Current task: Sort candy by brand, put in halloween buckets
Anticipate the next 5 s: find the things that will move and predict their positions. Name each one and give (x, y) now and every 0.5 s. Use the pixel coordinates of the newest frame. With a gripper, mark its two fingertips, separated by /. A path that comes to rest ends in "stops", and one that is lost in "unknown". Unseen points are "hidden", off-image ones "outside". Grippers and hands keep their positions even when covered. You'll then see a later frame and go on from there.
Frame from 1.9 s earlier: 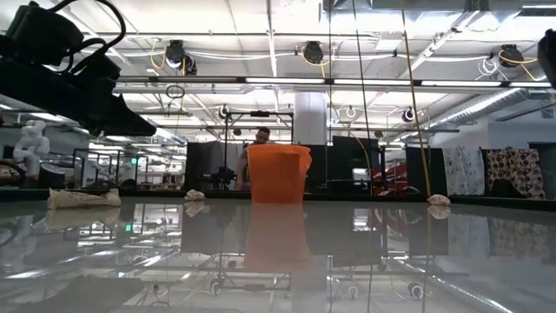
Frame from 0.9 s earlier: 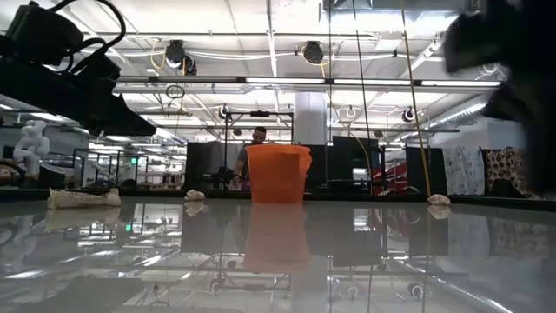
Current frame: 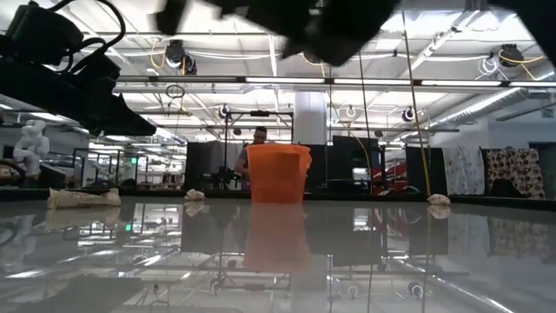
robot's right gripper: outside outside outside outside outside outside (333, 99)/(337, 101) (419, 169)/(427, 167) (424, 193)/(433, 192) (428, 199)/(437, 197) (429, 205)/(432, 204)

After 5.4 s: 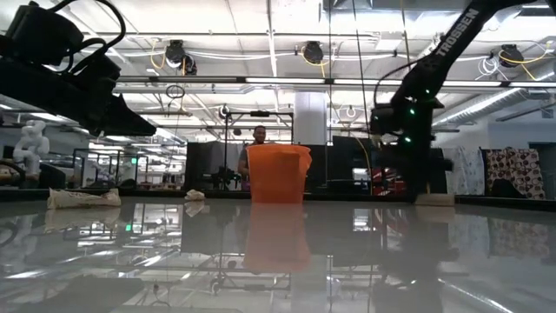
beige wrapped candy bar: (434, 200) (323, 164) hidden hidden hidden hidden hidden hidden hidden hidden hidden
robot's right gripper: (412, 204)/(412, 204) (296, 151)/(296, 151) outside outside outside outside outside outside/(11, 59) (104, 173)/(108, 172) (133, 143)/(137, 144) (117, 178)/(130, 184)

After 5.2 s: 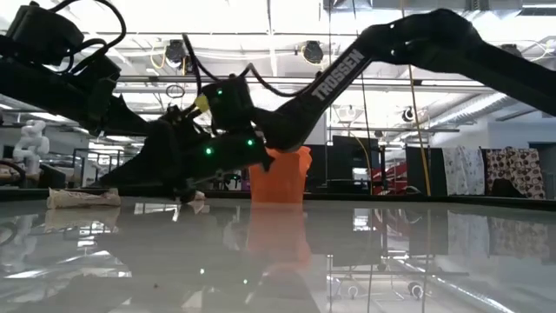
robot's left gripper: (153, 133)/(155, 131) (153, 133)/(155, 131) (153, 133)/(155, 131) (153, 133)/(155, 131) (153, 133)/(155, 131) (153, 133)/(155, 131) (154, 133)/(158, 124) (160, 108)/(159, 96) (159, 95)/(160, 83) (134, 120)/(138, 111) (138, 115)/(144, 107)
robot's right gripper: (102, 187)/(117, 198) (96, 213)/(108, 220) (98, 224)/(99, 224) (44, 143)/(44, 143) outside outside outside outside outside (193, 74)/(199, 83) (179, 130)/(190, 136)

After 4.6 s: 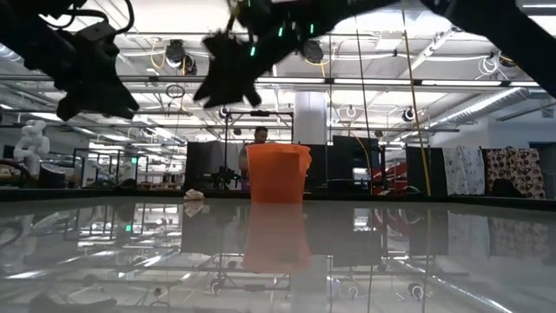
robot's left gripper: (134, 118)/(139, 109) (139, 117)/(145, 109) (140, 129)/(147, 122) (139, 140)/(147, 133) (138, 147)/(146, 141) (137, 148)/(146, 142) (137, 149)/(145, 143) (130, 159)/(138, 154) stops
robot's right gripper: (194, 97)/(202, 104) (175, 134)/(187, 140) (180, 162)/(194, 165) (189, 182)/(202, 182) (186, 196)/(199, 196) (183, 189)/(184, 189) (109, 161)/(110, 161) outside outside outside outside

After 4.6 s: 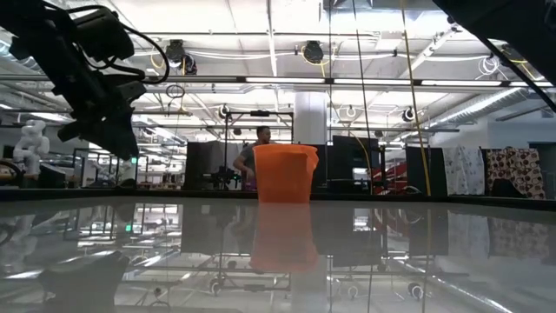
robot's left gripper: (130, 158)/(138, 154) (134, 156)/(141, 152) (134, 156)/(142, 151) (184, 100)/(187, 90) (175, 14)/outside (143, 27)/(138, 12) (151, 69)/(148, 57) (153, 82)/(151, 71) (153, 80)/(150, 70) (153, 87)/(150, 77) (153, 87)/(150, 77)
robot's right gripper: outside outside outside outside outside outside (361, 10)/(361, 15) (404, 80)/(404, 82) (420, 114)/(420, 114) stops

